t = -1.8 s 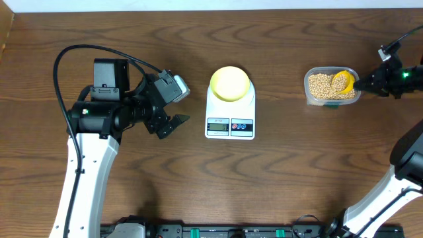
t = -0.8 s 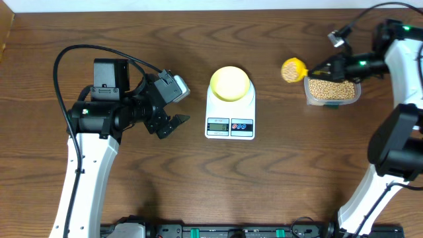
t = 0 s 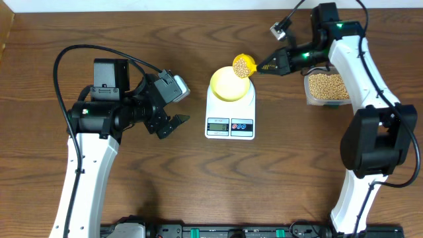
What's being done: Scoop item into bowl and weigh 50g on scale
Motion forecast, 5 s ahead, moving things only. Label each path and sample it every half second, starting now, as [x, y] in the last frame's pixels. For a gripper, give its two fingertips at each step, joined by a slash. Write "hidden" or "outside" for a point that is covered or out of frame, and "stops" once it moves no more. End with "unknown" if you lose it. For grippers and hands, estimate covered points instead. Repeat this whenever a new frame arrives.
yellow measuring scoop: [247, 66] [239, 75] [238, 72] [237, 70] [236, 67] [243, 58] [256, 44] [313, 28] [327, 55] [334, 72] [329, 76]
robot's right gripper: [258, 69]/[258, 69] [250, 77]/[250, 77] [251, 72]/[251, 72] [247, 75]/[247, 75] [250, 70]/[250, 70] [251, 67]/[251, 67] [257, 55]/[257, 55] [324, 36]/[324, 36] [342, 61]/[342, 61] [341, 74]/[341, 74] [335, 86]/[335, 86]

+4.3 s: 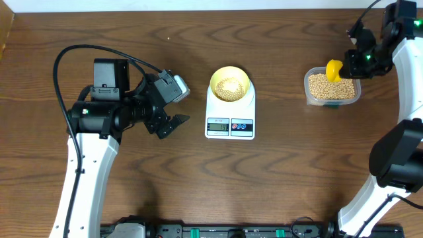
yellow measuring scoop: [336, 71] [331, 75] [326, 79] [321, 83] [329, 83] [329, 84] [328, 84] [324, 79] [305, 76] [267, 73] [247, 64]
robot's right gripper: [341, 74]/[341, 74] [338, 81]/[338, 81] [329, 92]/[329, 92] [323, 91]/[323, 91] [337, 91]/[337, 91] [333, 94]/[333, 94] [338, 91]/[338, 91] [334, 89]/[334, 89] [311, 85]/[311, 85] [276, 82]/[276, 82] [251, 71]/[251, 71]

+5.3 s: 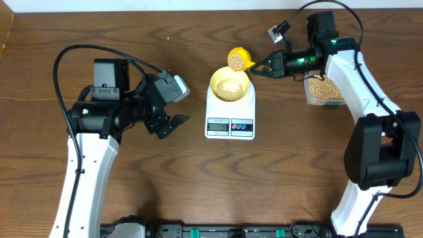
yellow measuring scoop: [242, 61] [239, 65] [236, 69] [234, 71] [234, 70] [234, 68] [232, 68] [231, 68] [229, 68] [227, 70] [245, 62]
robot's right gripper: [251, 70]/[251, 70] [246, 78]/[246, 78] [245, 77]/[245, 77] [243, 80]/[243, 80] [243, 77]/[243, 77] [243, 76]/[243, 76] [241, 77]/[241, 77] [240, 78]/[240, 78] stops

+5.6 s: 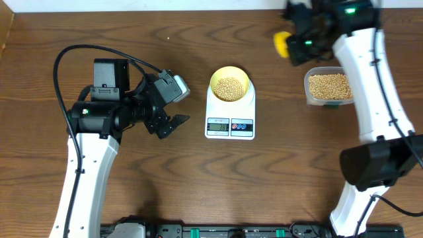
yellow measuring scoop: [284, 45] [334, 59] [345, 78] [349, 85] hidden hidden [332, 79] [333, 79] [340, 81] [340, 80] [329, 74]
robot's right gripper: [293, 55]/[293, 55] [343, 68]/[343, 68] [348, 84]/[348, 84] [351, 86]/[351, 86] [351, 86]/[351, 86] [344, 89]/[344, 89] [332, 90]/[332, 90] [335, 86]/[335, 86] [348, 88]/[348, 88] [348, 89]/[348, 89] [338, 84]/[338, 84]

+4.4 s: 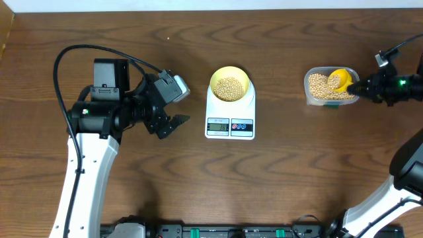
yellow measuring scoop: [341, 81] [336, 75] [303, 70] [264, 64] [246, 61] [240, 66] [235, 68] stops
robot's right gripper: [349, 89]/[349, 89] [343, 84]/[343, 84] [311, 80]/[311, 80] [271, 72]/[271, 72] [252, 68]/[252, 68] [245, 75]/[245, 75] [241, 78]/[241, 78] stops

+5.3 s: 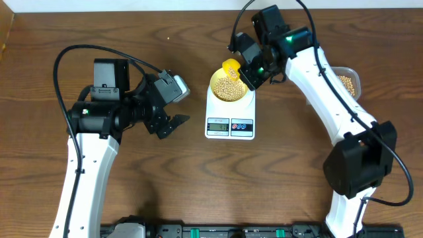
yellow measuring scoop: [233, 69] [229, 69] [232, 66] [235, 63] [235, 63] [242, 59] [284, 46] [330, 64] hidden hidden hidden
robot's right gripper: [242, 78]/[242, 78] [239, 78]/[239, 78] [246, 72]/[246, 72] [245, 72]/[245, 72] [244, 72]/[244, 72] [243, 70]/[243, 70] [297, 54]/[297, 54] [346, 77]/[346, 77] [330, 90]/[330, 90] [332, 87]/[332, 87] [295, 62]/[295, 62]

